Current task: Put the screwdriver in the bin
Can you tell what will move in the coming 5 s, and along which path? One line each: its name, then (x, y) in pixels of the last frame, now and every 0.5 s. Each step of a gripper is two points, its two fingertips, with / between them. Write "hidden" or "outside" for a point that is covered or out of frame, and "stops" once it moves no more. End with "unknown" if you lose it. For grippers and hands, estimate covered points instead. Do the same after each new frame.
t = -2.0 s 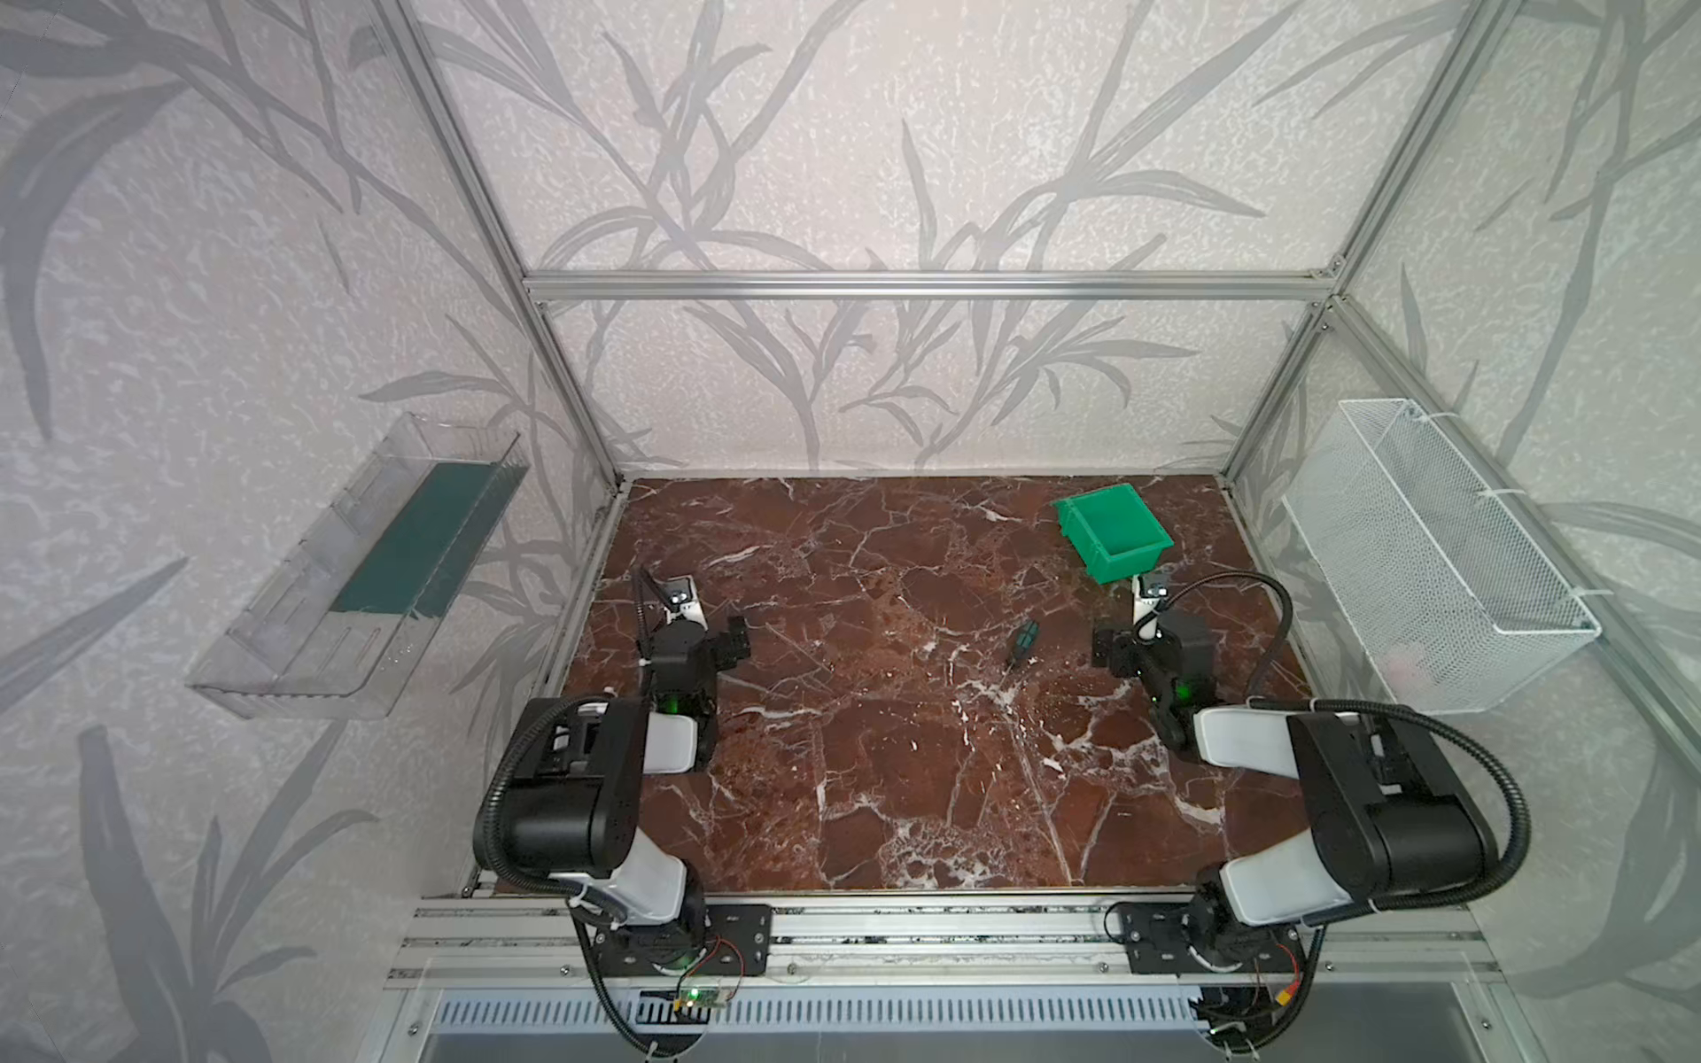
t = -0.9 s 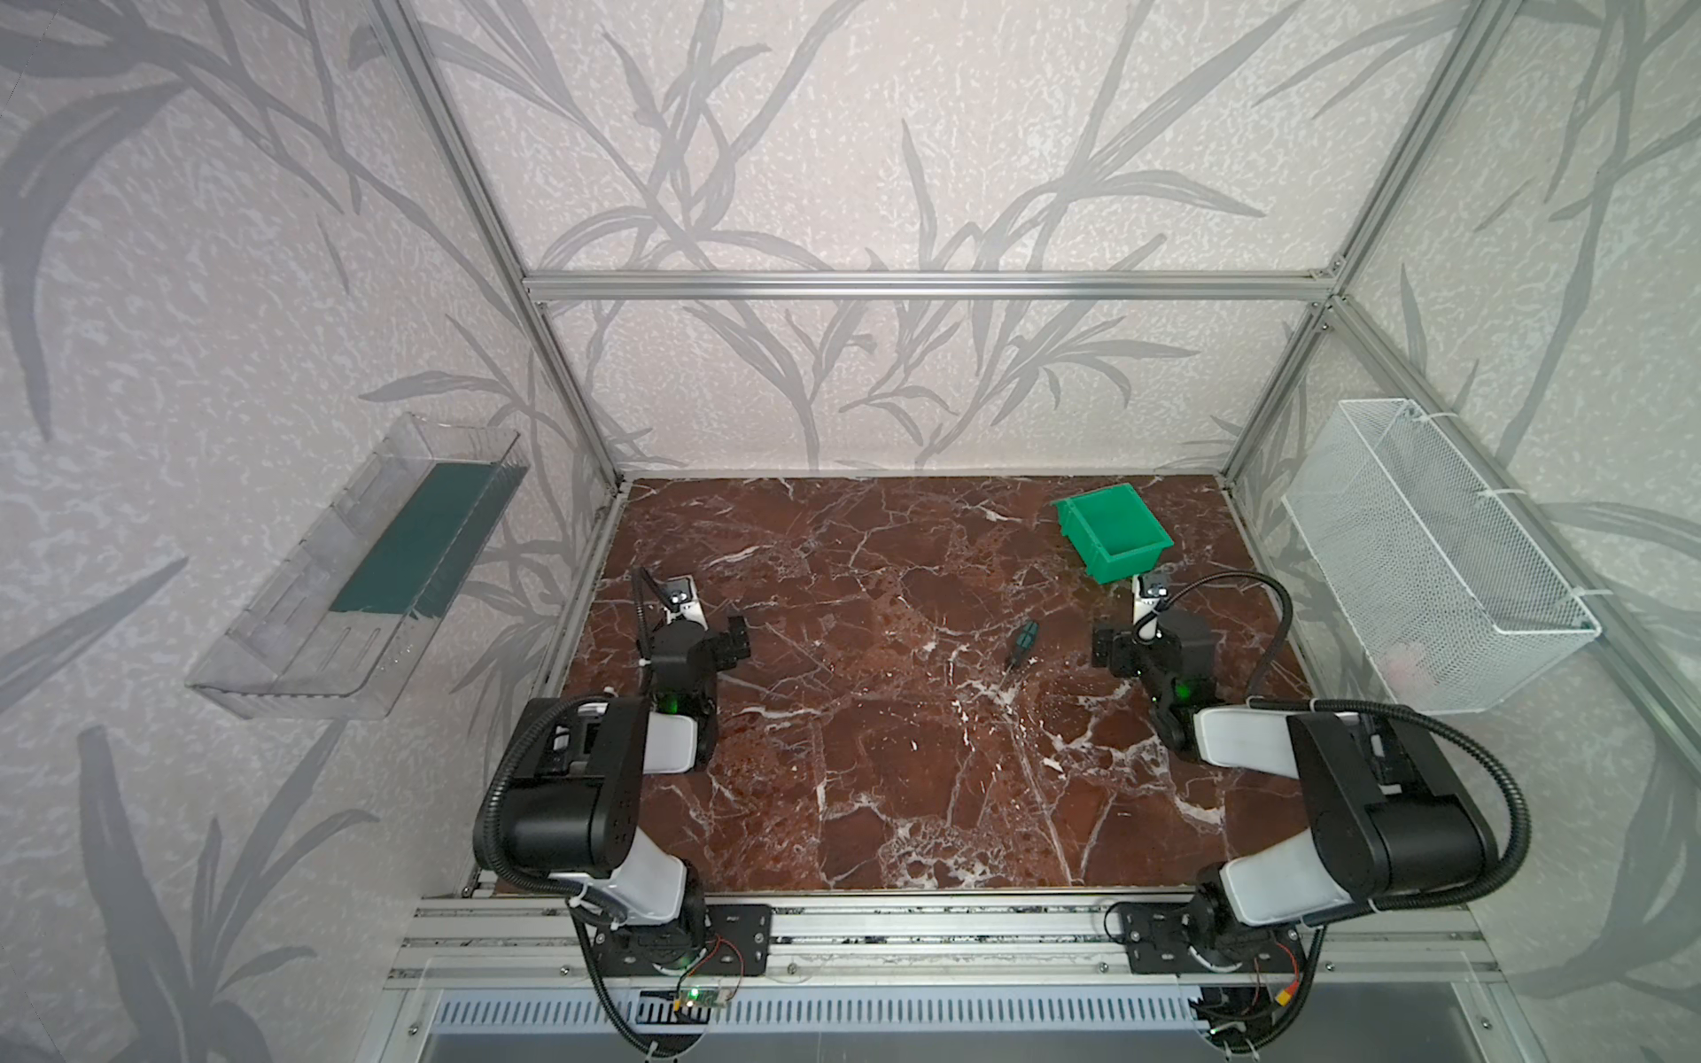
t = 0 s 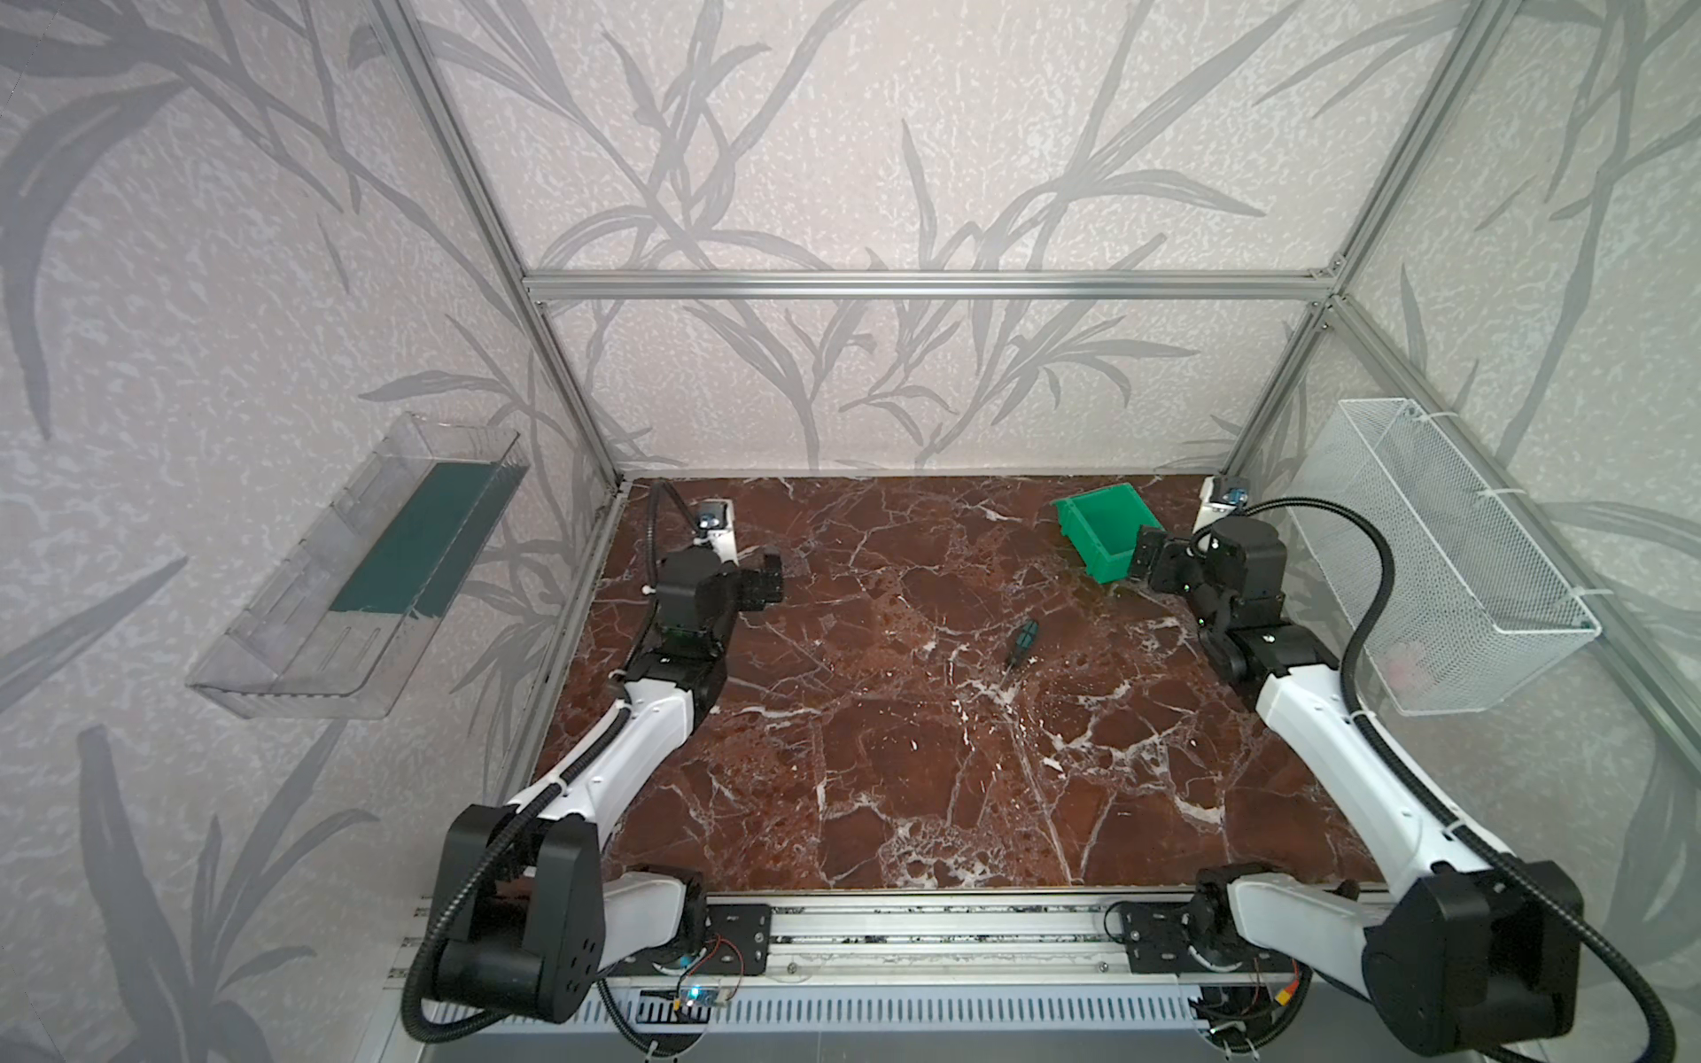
green plastic bin: (1114, 531) (1114, 531) (1114, 531) (1086, 524) (1002, 511) (874, 616) (888, 635) stops
left gripper: (776, 555)/(781, 598) (934, 563)/(913, 605) (955, 556)/(937, 593) (947, 563)/(926, 603) (887, 536)/(875, 576) (815, 568)/(814, 616) (818, 586)/(823, 634) (832, 584)/(840, 632) (834, 596)/(839, 643) (829, 599)/(834, 647) (825, 609)/(830, 657)
right gripper: (1132, 571)/(1140, 531) (1114, 533)/(1123, 501) (1121, 554)/(1107, 525) (1119, 545)/(1111, 526) (1049, 522)/(1046, 496) (930, 597)/(921, 580) (931, 613)/(922, 589) (916, 615)/(912, 578) (894, 642)/(899, 602) (900, 643)/(899, 609) (890, 603)/(885, 575)

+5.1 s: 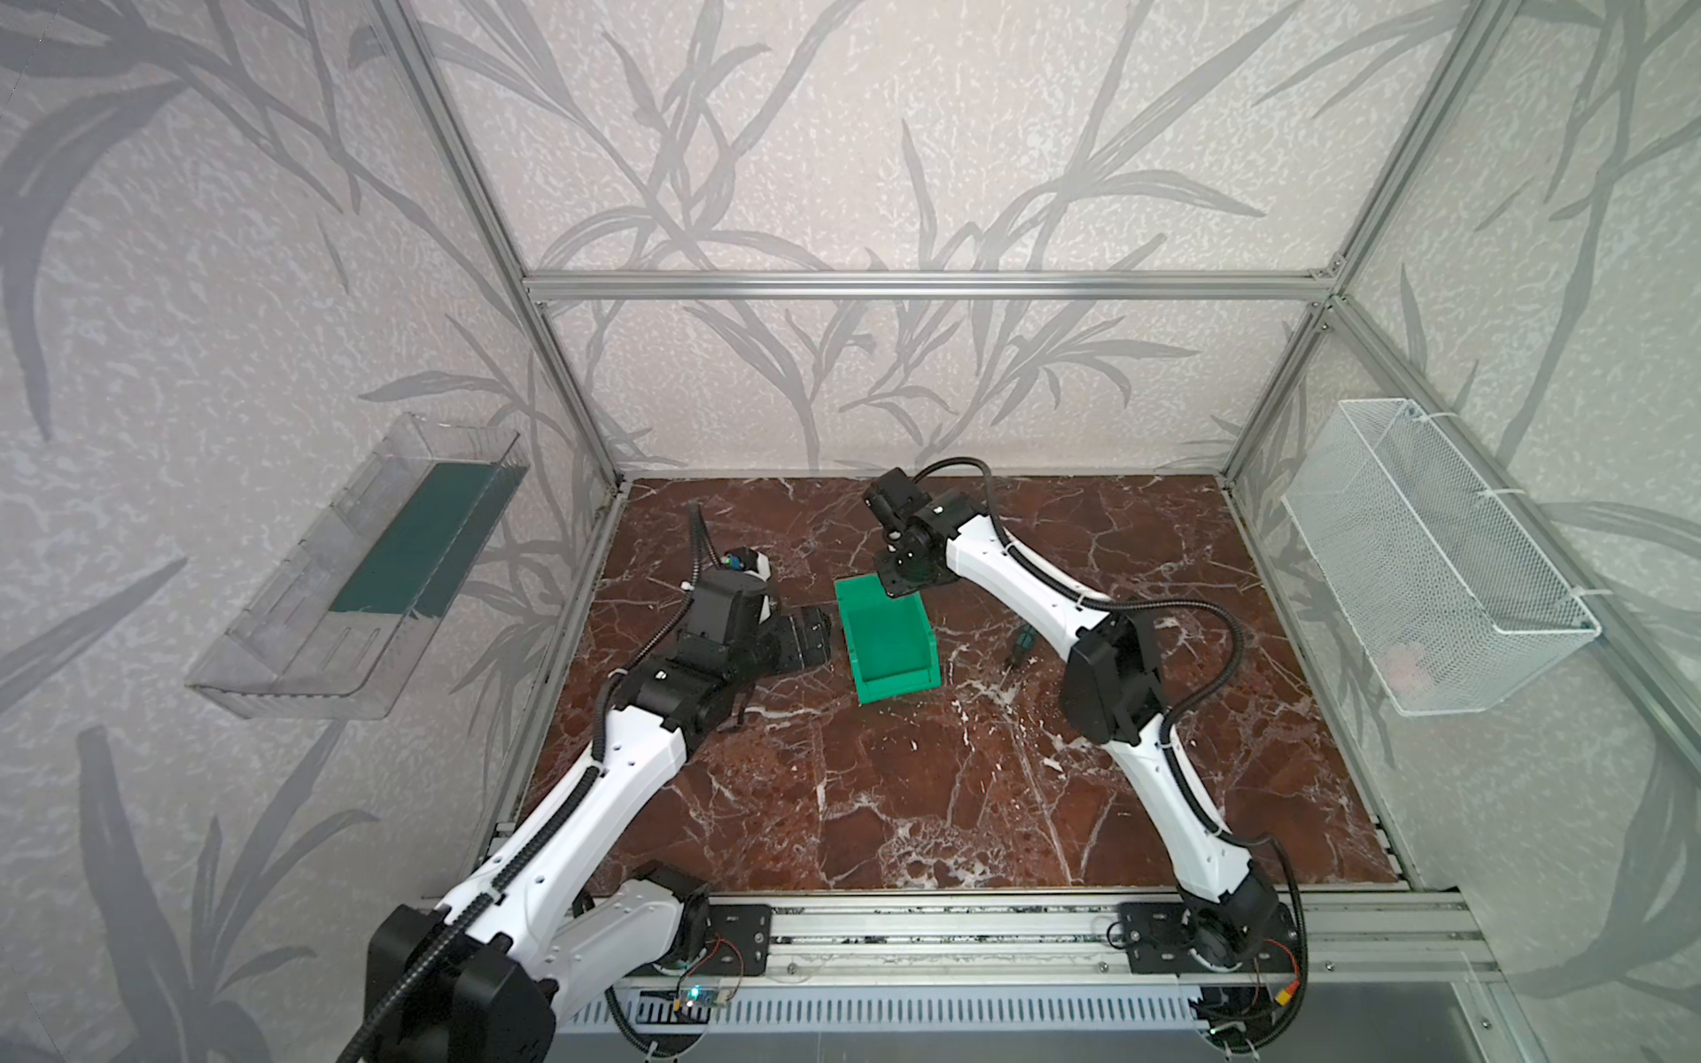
green plastic bin: (888, 635) (890, 630) (890, 630) (881, 611) (873, 591) stops
green and black screwdriver: (1021, 648) (1021, 648) (1021, 648) (1021, 648) (1021, 648) (1021, 648) (1021, 648) (1021, 640) (964, 572) (878, 559) (868, 566)
left gripper: (824, 611)/(829, 659) (827, 611)/(832, 659) (846, 596)/(852, 642) (848, 594)/(853, 640) (859, 592)/(862, 640) (878, 590)/(876, 640) (906, 605)/(899, 654) (907, 606)/(899, 654) (842, 552)/(849, 595) (802, 552)/(818, 595) (803, 557)/(817, 599)
right gripper: (888, 595)/(882, 569) (920, 561)/(912, 524) (927, 653)/(922, 616) (904, 628)/(898, 598) (933, 612)/(932, 581) (1000, 614)/(1005, 574) (1029, 651)/(1003, 627) (1030, 642)/(1006, 627) (970, 572)/(958, 551) (883, 556)/(875, 537) (874, 565)/(862, 547)

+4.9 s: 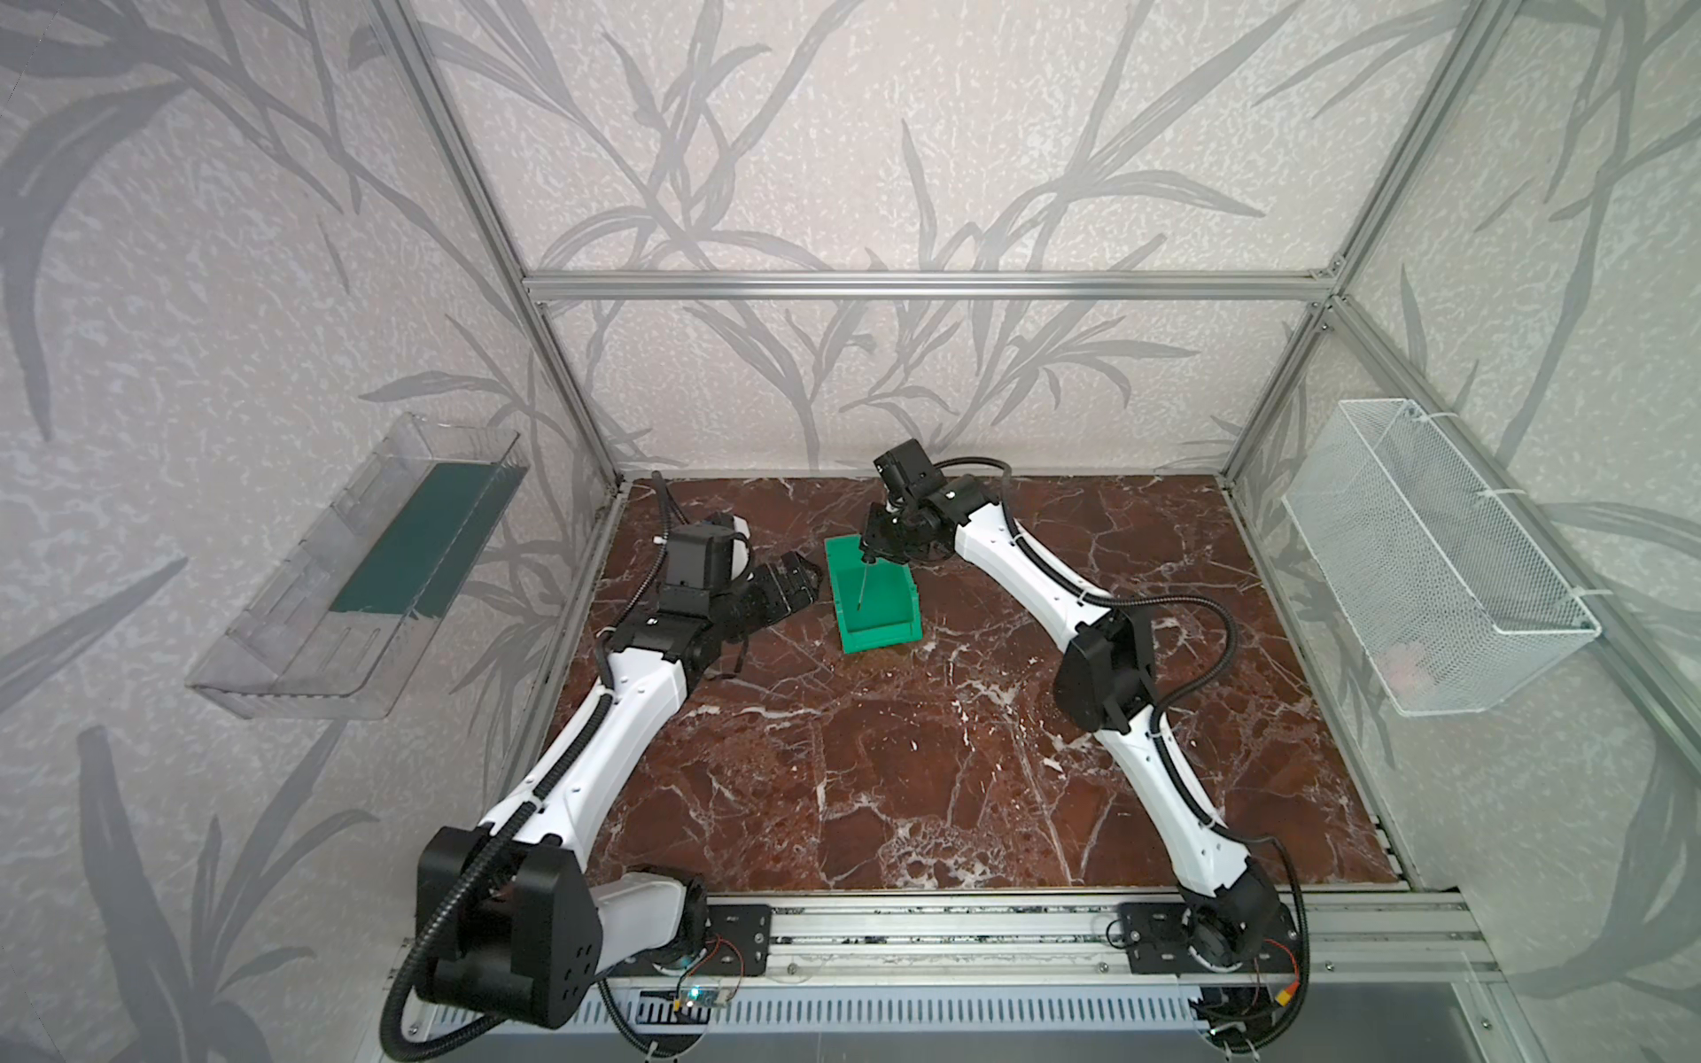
left gripper: (803, 555)/(816, 598) (805, 562)/(819, 605) (805, 569)/(819, 612) (805, 571)/(819, 614) (805, 571)/(819, 614) (805, 571)/(819, 614) (803, 581)/(816, 623) (788, 582)/(801, 625) (744, 560)/(755, 602) (727, 606)/(735, 645) (728, 632)/(736, 669)
right gripper: (872, 561)/(861, 542) (879, 579)/(866, 563) (878, 588)/(865, 570) (882, 581)/(869, 566) (883, 580)/(868, 563) (884, 583)/(863, 563) (885, 573)/(856, 552) (853, 524)/(858, 483) (1004, 585)/(1010, 543) (1064, 644)/(1067, 607) (1089, 665)/(1092, 631)

